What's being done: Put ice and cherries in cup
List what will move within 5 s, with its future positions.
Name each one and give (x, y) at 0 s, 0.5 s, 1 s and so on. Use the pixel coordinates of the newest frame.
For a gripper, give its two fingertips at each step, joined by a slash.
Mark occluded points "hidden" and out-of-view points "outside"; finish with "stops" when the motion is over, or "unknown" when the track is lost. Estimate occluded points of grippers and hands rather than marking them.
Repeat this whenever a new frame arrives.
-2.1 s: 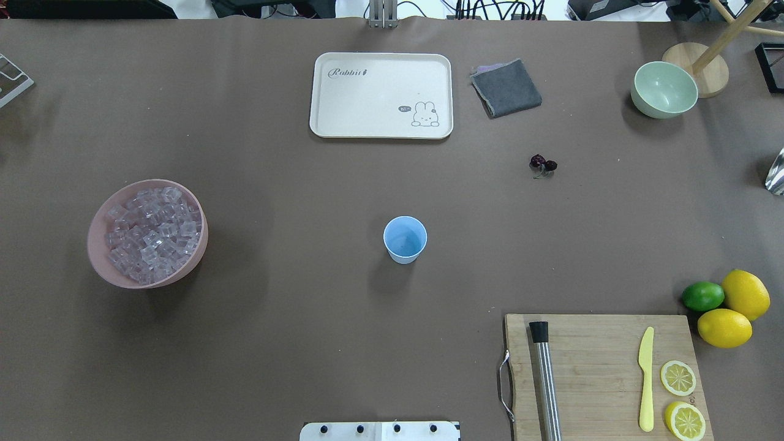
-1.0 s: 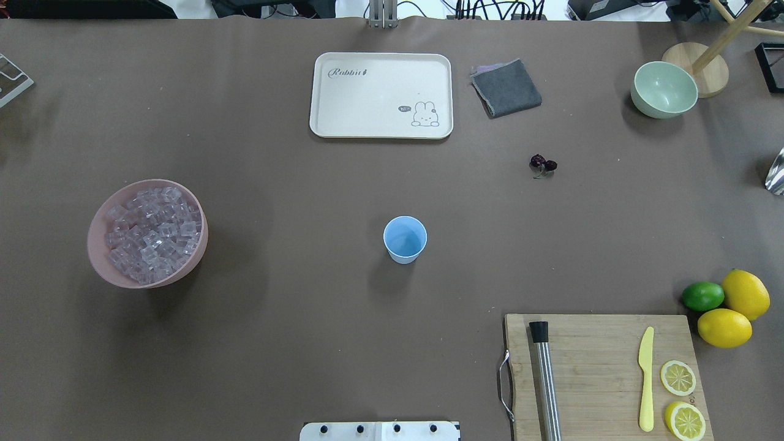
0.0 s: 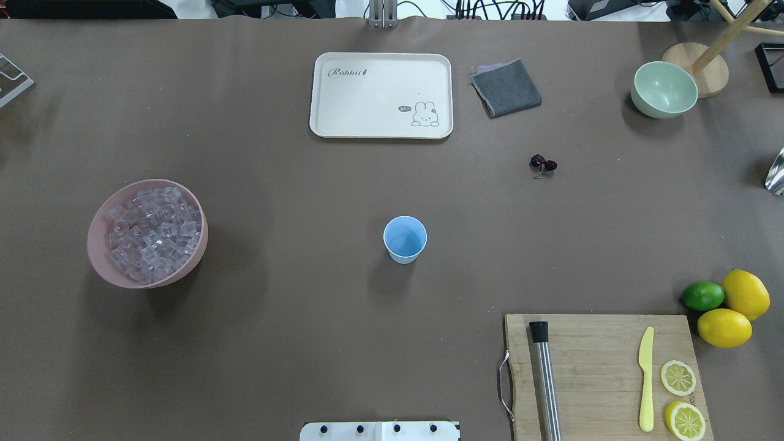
robot's left gripper: outside outside/(33, 155) (80, 186)/(126, 182) (121, 215)/(161, 216) (134, 232)/(166, 241) (126, 239)/(156, 252) (134, 248)/(160, 260) (136, 250)/(161, 262) (148, 258)/(151, 259) (136, 242)/(140, 244) (141, 230)/(175, 230)

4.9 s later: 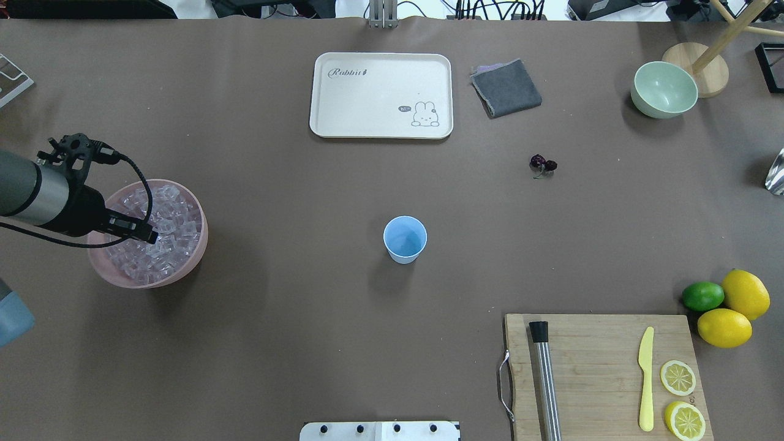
clear ice cube: (153, 250) (153, 250) (153, 250) (153, 250) (153, 250) (153, 250) (153, 248) (153, 243) (153, 237) (223, 207) (306, 192)
robot's left gripper: (142, 230)/(172, 231) (137, 238)/(172, 227) (134, 247)/(167, 232) (138, 253)/(170, 239) (142, 253)/(168, 243) (143, 254)/(167, 243) (145, 255)/(167, 246) (152, 253)/(164, 248) (147, 240)/(159, 235) (201, 203)/(212, 196) (318, 195)/(331, 187)
robot's right gripper: outside outside outside outside outside outside outside outside outside outside (743, 175)/(777, 175)

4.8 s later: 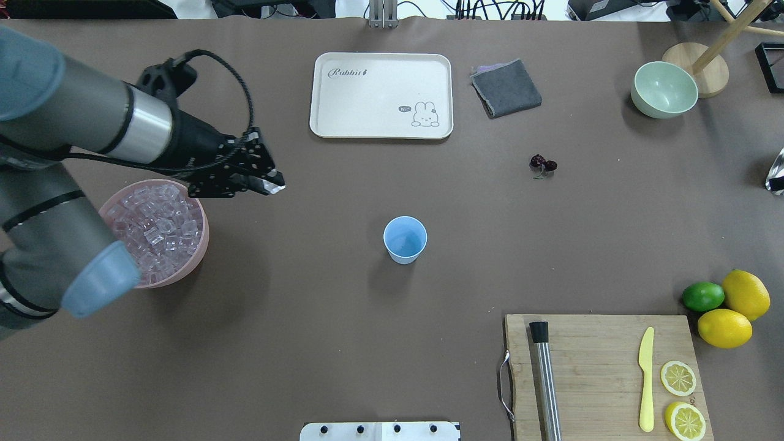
clear ice cube: (273, 186) (352, 199) (390, 214) (400, 230) (407, 243) stops
robot's left gripper: (269, 190)/(282, 182) (360, 200)/(374, 193) (387, 222)/(400, 216) (398, 233)/(411, 227) (386, 230)/(419, 219) (325, 206)/(371, 203) (254, 189)/(299, 196) (172, 182)/(220, 191) (128, 200)/(176, 204) (132, 188)/(172, 202) (153, 185)/(185, 200)
robot's right gripper: (773, 187)/outside (709, 168)/(744, 165) (665, 170)/(698, 162) (656, 193)/(687, 182) (662, 219)/(692, 207) (640, 206)/(674, 195) (603, 159)/(643, 153) (580, 149)/(622, 144) stops

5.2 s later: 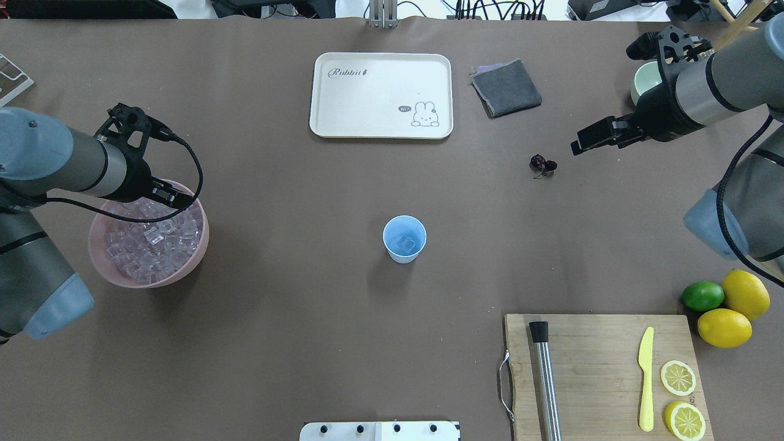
clear ice cube: (176, 205) (176, 205) (176, 204) (173, 198) (173, 192) (251, 189) (328, 185) (387, 183) hidden hidden hidden
robot's left gripper: (156, 185)/(187, 201) (155, 188)/(185, 203) (162, 191)/(182, 201) (167, 194)/(177, 199) (161, 187)/(172, 192) (219, 173)/(231, 177) (318, 185)/(331, 187) (389, 183)/(402, 184) (389, 206)/(402, 207) (388, 231)/(401, 233) (388, 239)/(412, 243)

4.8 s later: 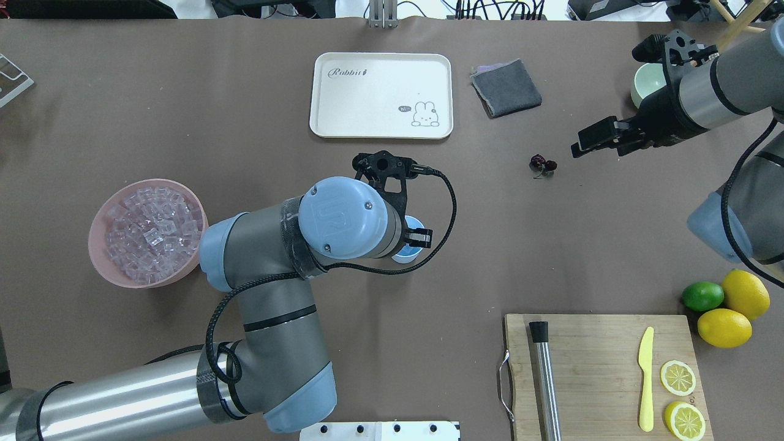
robot's left gripper: (393, 239)/(406, 241) (372, 234)/(416, 240) (284, 205)/(333, 212) (174, 213)/(223, 215) (133, 231)/(184, 223) (142, 231)/(187, 221) (145, 236)/(188, 225) (142, 237)/(183, 228) (138, 235)/(179, 226) stops

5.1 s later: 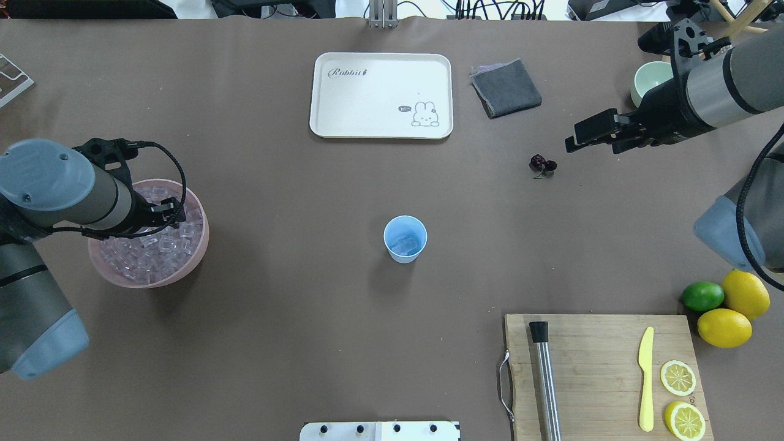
clear ice cube: (149, 238) (150, 235) (150, 231) (146, 224) (211, 209) (284, 194) (331, 184) hidden hidden hidden hidden
robot's left gripper: (134, 233)/(175, 224) (140, 231)/(180, 223) (141, 227)/(169, 221) (149, 221)/(164, 218) (157, 201)/(172, 199) (251, 180)/(266, 177) (346, 184)/(361, 182) (384, 210)/(398, 208) (393, 231)/(407, 230) (396, 235)/(414, 233) (381, 234)/(428, 229)
robot's right gripper: (568, 146)/(611, 148) (567, 147)/(611, 148) (565, 147)/(608, 149) (563, 147)/(606, 149) (563, 146)/(606, 149) (570, 139)/(614, 142) (553, 141)/(596, 142) (528, 145)/(571, 145) (525, 151)/(567, 151) stops

